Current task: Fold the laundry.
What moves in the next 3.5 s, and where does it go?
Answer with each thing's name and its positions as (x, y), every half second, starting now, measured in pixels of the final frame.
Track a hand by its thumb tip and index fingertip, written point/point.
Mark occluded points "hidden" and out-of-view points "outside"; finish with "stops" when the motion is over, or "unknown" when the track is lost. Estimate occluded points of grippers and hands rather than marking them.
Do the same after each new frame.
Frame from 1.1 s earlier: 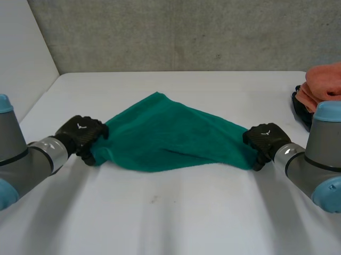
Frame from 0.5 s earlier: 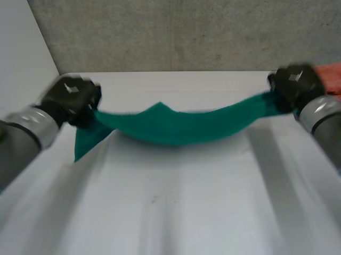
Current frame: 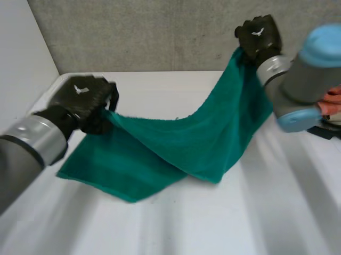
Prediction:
green towel: (175, 142) (163, 150) (168, 150) (172, 126) (159, 35) (158, 111) (159, 122) (159, 122)
left robot hand: (106, 127)/(111, 112) (103, 130)/(110, 114) (102, 134)/(108, 118) (99, 154)/(106, 142) outside (88, 143)/(95, 130) (71, 157)/(82, 132) (68, 149)/(77, 132)
right robot hand: (246, 61)/(240, 47) (241, 131)/(225, 89) (224, 188)/(213, 162) (268, 160)/(251, 143) outside (244, 138)/(234, 123) (249, 149)/(238, 133) (260, 149)/(247, 133)

